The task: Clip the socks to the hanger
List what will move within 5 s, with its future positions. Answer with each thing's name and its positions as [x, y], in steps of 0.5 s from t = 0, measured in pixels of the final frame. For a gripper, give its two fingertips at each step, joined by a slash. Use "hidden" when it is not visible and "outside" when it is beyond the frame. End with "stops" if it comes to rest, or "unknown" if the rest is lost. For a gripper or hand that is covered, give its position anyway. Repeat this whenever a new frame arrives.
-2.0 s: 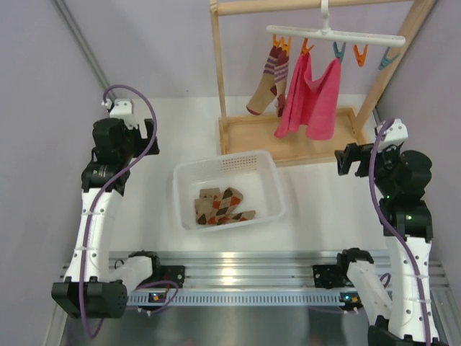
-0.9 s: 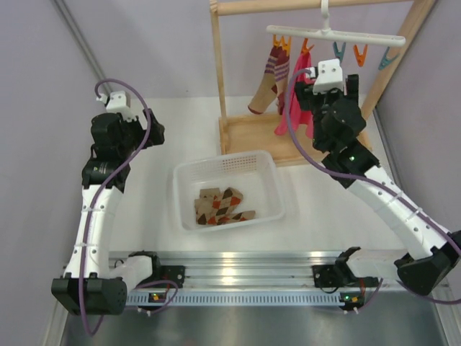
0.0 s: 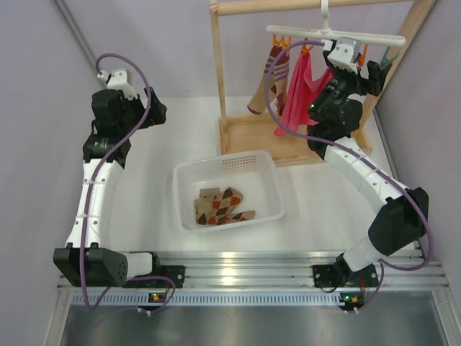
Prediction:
robot's right gripper: [362, 53]/[392, 61] [347, 54]/[372, 61] [341, 49]/[365, 56] [343, 47]/[367, 54] [350, 43]/[373, 51] [345, 53]/[369, 59] [340, 55]/[367, 61] [347, 54]/[374, 61] [354, 44]/[380, 53] [352, 42]/[376, 50] [355, 39]/[379, 47]

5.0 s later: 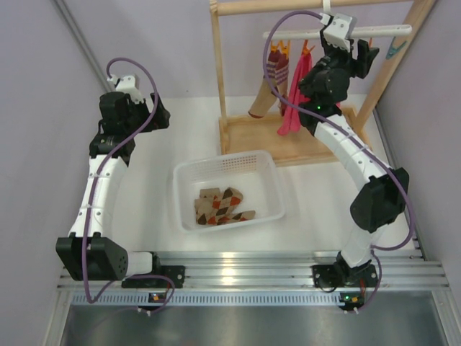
orange clothespin: [366, 49] [361, 53] [361, 53] [363, 49] [365, 48] [370, 51] [365, 54] [359, 55] [359, 55] stops
robot's left gripper: [144, 117]/[168, 114] [144, 117]/[168, 114] [144, 117]/[169, 114] [144, 117]/[169, 114] [144, 118]/[169, 114] [147, 117]/[171, 114] [157, 111]/[180, 113] [164, 110]/[187, 114] stops
robot's right gripper: [355, 39]/[379, 47] [351, 46]/[375, 51] [353, 45]/[380, 50] [357, 40]/[382, 46] [362, 37]/[374, 40] [363, 39]/[371, 41] [356, 51]/[358, 52] [348, 60]/[371, 63] [353, 52]/[375, 56] [355, 45]/[376, 49] [364, 41]/[374, 44]

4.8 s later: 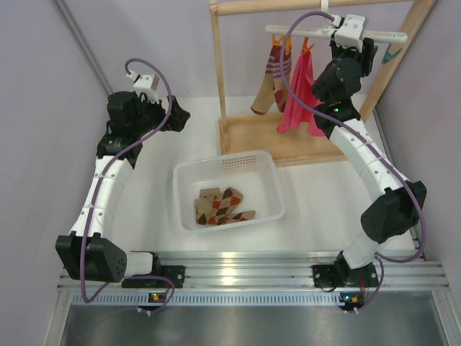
white clip hanger: [334, 35] [330, 35] [327, 35] [324, 35] [325, 34] [326, 33] [325, 33] [324, 33] [322, 34] [321, 34] [319, 35]
orange clothespin: [360, 51] [357, 51] [354, 53] [351, 55] [349, 57] [347, 59] [343, 59] [339, 60] [337, 61] [336, 62] [334, 63]
pink towel: [311, 98] [307, 97] [305, 96] [303, 94] [305, 93] [307, 91] [303, 91] [300, 90] [299, 91] [298, 93] [295, 94]
robot's left gripper: [166, 111]/[189, 114] [167, 110]/[190, 114] [191, 116]/[208, 130] [223, 121]/[236, 138] [241, 125]/[250, 143] [298, 68]/[309, 82] [321, 63]/[334, 79] [323, 56]/[336, 71] [326, 58]/[339, 73] [325, 58]/[335, 68] [326, 58]/[336, 68]
robot's right gripper: [362, 42]/[377, 46] [362, 42]/[372, 44] [355, 46]/[364, 49] [351, 47]/[359, 50] [352, 47]/[358, 51] [353, 46]/[358, 51] [347, 48]/[352, 51] [340, 50]/[343, 54] [335, 52]/[339, 56] [334, 54]/[337, 57] [333, 54]/[336, 58]

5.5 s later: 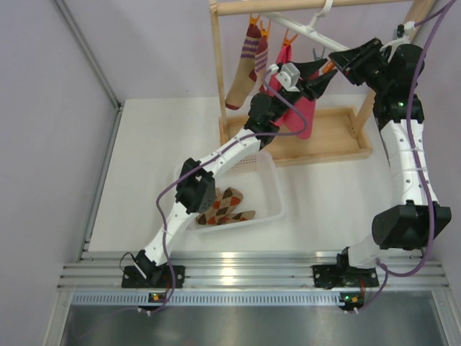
white clip hanger: [317, 36] [317, 36] [318, 36] [318, 37] [319, 36] [315, 37] [306, 39] stops
pink towel: [293, 94] [296, 95] [297, 95] [297, 95] [297, 96] [294, 100] [287, 104] [288, 103] [291, 101] stops
robot's left gripper: [327, 60]/[336, 69] [329, 64]/[332, 67] [330, 64]/[332, 67] [324, 76]/[335, 88] [300, 73]/[311, 90] [309, 64]/[321, 79] [319, 56]/[331, 70] [327, 62]/[331, 66] stops

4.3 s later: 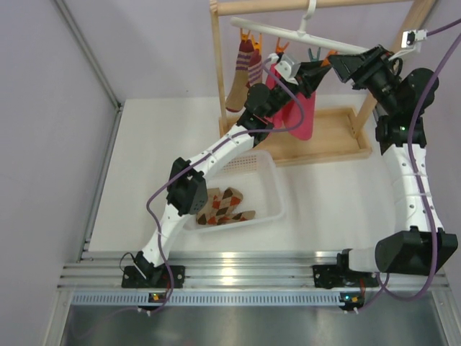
robot's left gripper: [327, 62]/[330, 65] [328, 62]/[331, 65] [328, 62]/[331, 65] [326, 67]/[337, 79] [321, 62]/[333, 75] [323, 49]/[334, 59] [322, 50]/[333, 61] [322, 59]/[332, 71] [325, 58]/[331, 65] stops
robot's right gripper: [329, 56]/[340, 59] [326, 56]/[336, 59] [329, 54]/[333, 55] stops

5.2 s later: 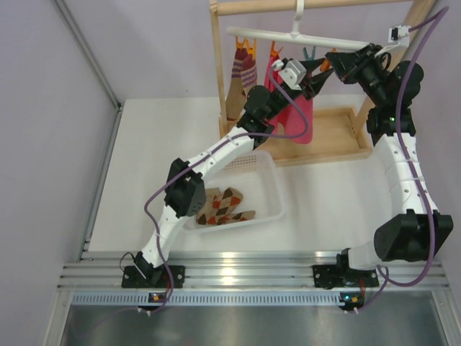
brown argyle sock: [220, 203] [220, 203] [220, 203] [220, 203] [220, 203] [224, 198] [233, 186] [253, 160] [288, 134] [311, 120] [317, 113]
brown argyle sock: [220, 214] [220, 214] [220, 214] [220, 214] [220, 214] [222, 211] [232, 201] [240, 197] stops
pink towel: [290, 102] [290, 103] [289, 103] [287, 103] [287, 104] [287, 104] [288, 104] [289, 103] [289, 103] [284, 103] [280, 104]
robot's left gripper: [326, 59]/[334, 68] [299, 94]/[309, 107] [227, 134]/[234, 152] [205, 181]/[211, 190] [203, 186]/[208, 195] [210, 191]/[211, 191] [225, 162]/[225, 162] [236, 144]/[236, 145] [286, 109]/[286, 110] [313, 91]/[313, 91] [317, 81]/[317, 82]

